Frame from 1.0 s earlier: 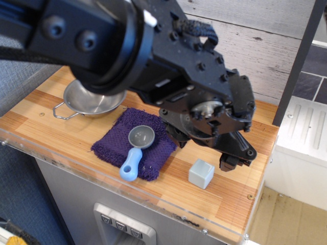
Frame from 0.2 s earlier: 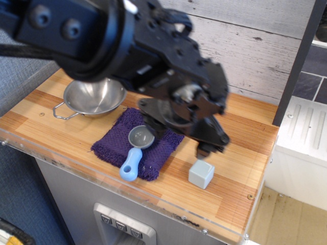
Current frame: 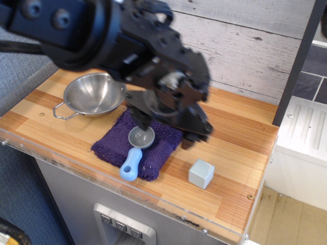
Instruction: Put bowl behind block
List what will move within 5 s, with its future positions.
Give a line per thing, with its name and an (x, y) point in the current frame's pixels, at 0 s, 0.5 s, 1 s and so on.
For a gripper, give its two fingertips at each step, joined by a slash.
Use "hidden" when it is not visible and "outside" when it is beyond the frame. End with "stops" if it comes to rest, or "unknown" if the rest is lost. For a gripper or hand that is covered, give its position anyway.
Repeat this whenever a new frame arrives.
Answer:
steel bowl with wire handles: (93, 95) (93, 95) (93, 95) (93, 95) (93, 95) (93, 95) (83, 94) (86, 90) (89, 86) (145, 78) (222, 93)
purple cloth: (139, 144) (139, 144) (139, 144) (139, 144) (138, 142) (133, 134) (127, 132) stops
grey scoop with blue handle: (136, 152) (136, 151) (136, 149) (128, 151) (126, 149) (121, 140) (117, 139) stops
black robot gripper: (143, 129)/(185, 148) (124, 119)/(163, 139) (106, 110)/(141, 130) (97, 103)/(130, 122) (95, 104)/(124, 121) (95, 99)/(121, 114) (102, 107)/(110, 113) (107, 102)/(114, 108) (112, 97)/(119, 103) (170, 91)/(176, 97) (241, 110)/(247, 117)

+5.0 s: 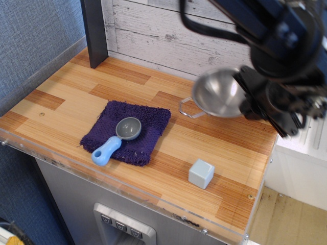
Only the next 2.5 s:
steel bowl with wire handles: (222, 93) (223, 108) (219, 111) stops
black robot gripper: (241, 110)/(247, 117) (238, 124)/(243, 132) (232, 126)/(239, 135) (224, 119)/(245, 146) (226, 108)/(253, 139) (213, 91)/(245, 115)

